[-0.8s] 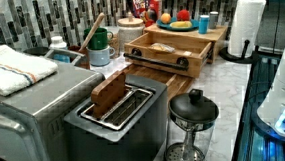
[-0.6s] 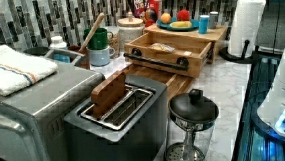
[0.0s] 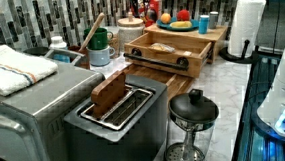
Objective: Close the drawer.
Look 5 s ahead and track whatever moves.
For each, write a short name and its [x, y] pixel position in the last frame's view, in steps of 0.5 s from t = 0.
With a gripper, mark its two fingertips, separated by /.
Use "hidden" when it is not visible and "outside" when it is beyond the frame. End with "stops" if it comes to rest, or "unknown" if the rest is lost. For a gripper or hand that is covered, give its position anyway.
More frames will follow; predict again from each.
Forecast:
wooden drawer with black handle: [169, 52] [169, 52] [169, 52] [169, 52] [169, 52] [169, 52] [170, 52] [172, 50] [175, 48] [180, 44] [182, 42]
black robot gripper: [136, 16]/[147, 13] [130, 22]/[150, 20] [132, 31]/[144, 28] [132, 42]/[135, 40] [134, 63]/[136, 62] [149, 76]/[151, 75] [156, 74]/[158, 74] [157, 70]/[159, 69] [155, 68]/[156, 67] [156, 63]/[157, 62] [159, 58]/[160, 57]

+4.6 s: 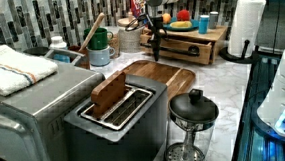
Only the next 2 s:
black robot gripper: [156, 61]/[158, 60] [159, 57]/[161, 56] [162, 53]/[164, 52] stops

